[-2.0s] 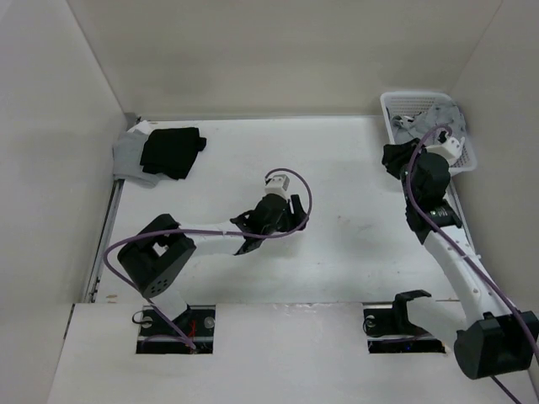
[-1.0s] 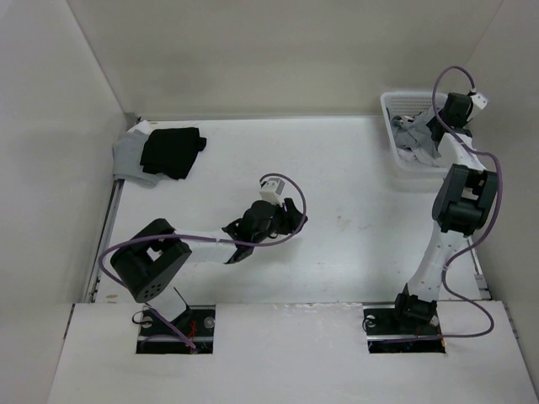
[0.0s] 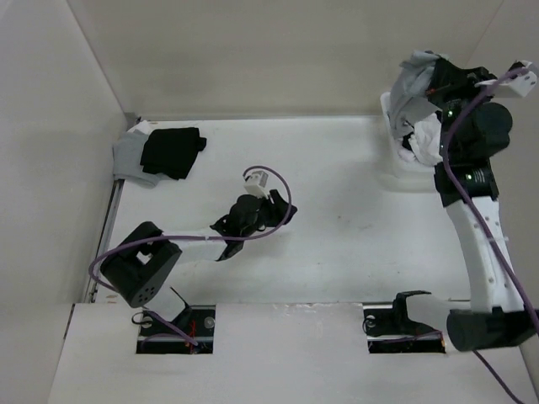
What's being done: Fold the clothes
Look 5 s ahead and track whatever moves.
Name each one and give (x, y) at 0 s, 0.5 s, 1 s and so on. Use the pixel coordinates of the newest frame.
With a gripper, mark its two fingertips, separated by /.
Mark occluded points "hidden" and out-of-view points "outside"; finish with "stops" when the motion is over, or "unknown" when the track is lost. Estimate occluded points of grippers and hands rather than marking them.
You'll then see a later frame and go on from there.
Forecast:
grey tank top: (415, 93) (330, 228) (320, 235) (320, 235) (320, 235) (320, 235) (304, 223) (300, 209) (310, 212) (285, 199) (285, 199)
robot's left gripper: (284, 207)/(295, 207) (230, 197)/(240, 192) (235, 228)/(243, 226) (242, 236)/(252, 235) (248, 236)/(255, 235) (248, 238)/(255, 237) (246, 224)/(249, 224) (226, 204)/(228, 204) (224, 193)/(226, 193) (214, 214)/(217, 213) (211, 218)/(213, 217)
robot's right gripper: (444, 57)/(444, 57) (296, 192)/(296, 192) (298, 239)/(299, 239) (291, 258)/(296, 258) (304, 253)/(313, 255) (318, 252)/(328, 256) (334, 246)/(337, 248) (337, 195)/(337, 195) (365, 170)/(365, 170) (328, 152)/(334, 154) (317, 245)/(324, 246)

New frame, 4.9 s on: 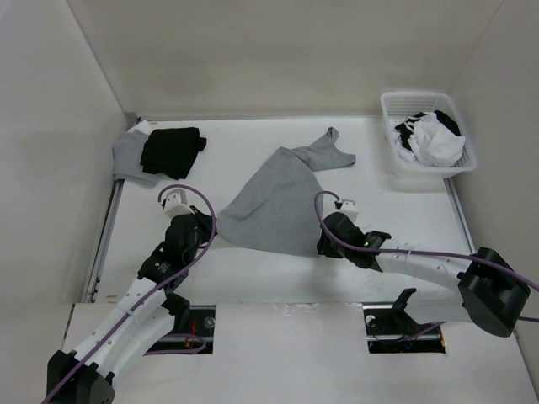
grey tank top: (285, 199) (285, 199) (284, 197) (296, 181) (289, 181) (278, 189) (281, 107) (278, 132) (268, 205) (266, 214) (268, 183)
robot's left gripper: (211, 218)/(214, 217) (213, 220)/(215, 219) (215, 217)/(217, 216) (193, 159)/(195, 158) (127, 70)/(129, 69) (190, 106)/(192, 104) (173, 37)/(175, 35) (191, 158)/(194, 157) (196, 232)/(198, 230) (201, 182)/(203, 180) (204, 142)/(212, 135)
robot's right gripper: (318, 246)/(325, 247) (317, 252)/(321, 253) (320, 253)/(320, 253) (366, 169)/(366, 169) (443, 83)/(443, 83) (352, 76)/(352, 76) (375, 22)/(375, 22) (344, 174)/(344, 174) (328, 281)/(328, 281) (328, 182)/(328, 182) (323, 142)/(328, 145)

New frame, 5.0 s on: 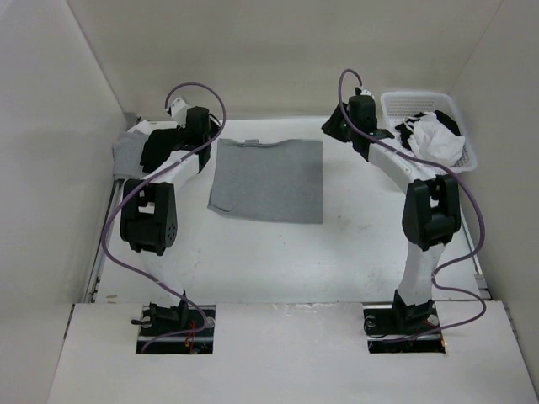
robot's left gripper: (205, 131)/(213, 124) (202, 202)/(206, 198) (208, 203)/(213, 198) (212, 195)/(214, 194) (217, 186)/(222, 182) (207, 207)/(211, 204) (201, 220)/(207, 213) (206, 215)/(207, 213) (204, 220)/(206, 218) (205, 220)/(206, 218) (204, 205)/(205, 203)
robot's right gripper: (323, 127)/(329, 130) (319, 206)/(319, 206) (318, 208)/(323, 210) (317, 212)/(324, 214) (318, 211)/(325, 214) (321, 212)/(322, 213) (322, 214)/(327, 216) (324, 217)/(331, 220) (319, 220)/(326, 223) (319, 221)/(320, 222) (328, 205)/(328, 205)

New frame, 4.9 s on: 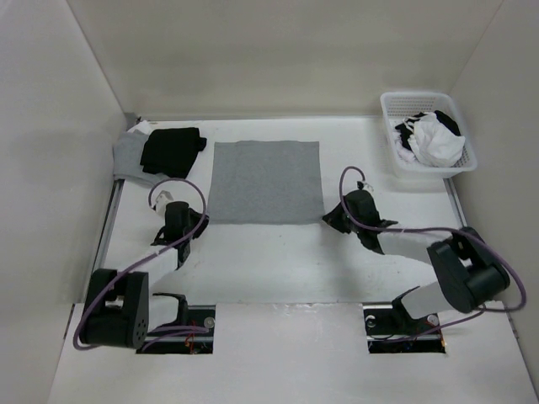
grey tank top: (266, 183) (275, 217) (278, 219) (278, 203) (279, 217) (280, 225) (280, 227) (280, 227) (294, 224) (298, 223) (283, 226)
robot's left gripper: (205, 217)/(206, 215) (177, 169)/(179, 168) (201, 176)/(203, 174) (209, 162)/(210, 160) (207, 206)/(209, 205) (209, 232)/(211, 231) (203, 232)/(207, 229) (211, 228)/(216, 224) (234, 227)/(239, 225) (236, 218)/(240, 216) (222, 216)/(226, 213)
robot's right gripper: (323, 217)/(323, 217) (366, 186)/(366, 186) (347, 172)/(347, 172) (341, 158)/(341, 158) (347, 211)/(347, 211) (343, 241)/(343, 241) (342, 240)/(349, 245) (338, 233)/(338, 233) (357, 204)/(357, 204) (295, 211)/(295, 211) (261, 227)/(266, 226)

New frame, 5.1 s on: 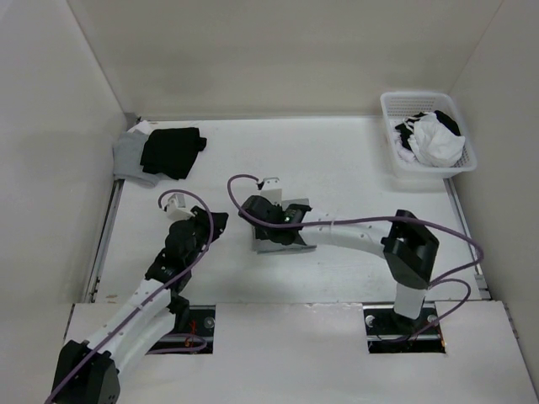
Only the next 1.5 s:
robot's left gripper: (222, 216)/(226, 213) (261, 227)/(265, 226) (255, 240)/(260, 238) (226, 224)/(237, 219)
robot's right gripper: (261, 227)/(266, 226) (298, 225)/(298, 225) (305, 243)/(305, 243) (329, 200)/(335, 202)

